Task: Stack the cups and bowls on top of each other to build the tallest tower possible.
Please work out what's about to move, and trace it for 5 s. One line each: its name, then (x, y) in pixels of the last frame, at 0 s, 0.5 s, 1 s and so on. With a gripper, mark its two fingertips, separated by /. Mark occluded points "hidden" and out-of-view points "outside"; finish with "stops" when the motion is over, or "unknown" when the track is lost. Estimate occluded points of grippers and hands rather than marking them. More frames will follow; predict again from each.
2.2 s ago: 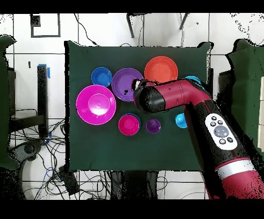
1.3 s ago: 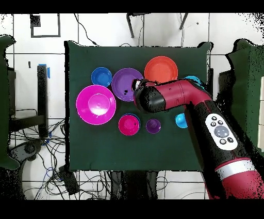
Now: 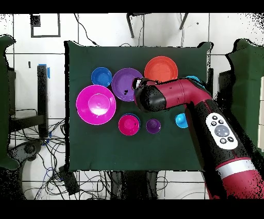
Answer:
gripper: (144, 80)/(144, 80) (144, 80)/(144, 80) (146, 78)/(146, 78) (149, 75)/(149, 75) (144, 72)/(153, 74) (144, 72)/(153, 74) stops

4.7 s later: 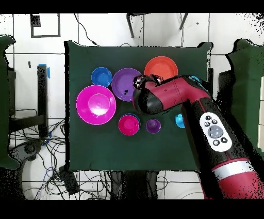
gripper: (143, 75)/(151, 75) (142, 74)/(151, 74) (142, 74)/(150, 74) (146, 73)/(155, 74) (149, 73)/(159, 74) (145, 78)/(153, 79) (141, 82)/(150, 82) (140, 83)/(149, 84) (139, 88)/(147, 88) (136, 91)/(144, 92) (137, 91)/(145, 92)

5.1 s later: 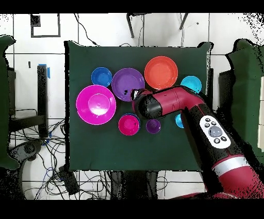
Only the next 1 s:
gripper: (138, 91)/(146, 91) (144, 88)/(153, 89) (144, 89)/(153, 90)

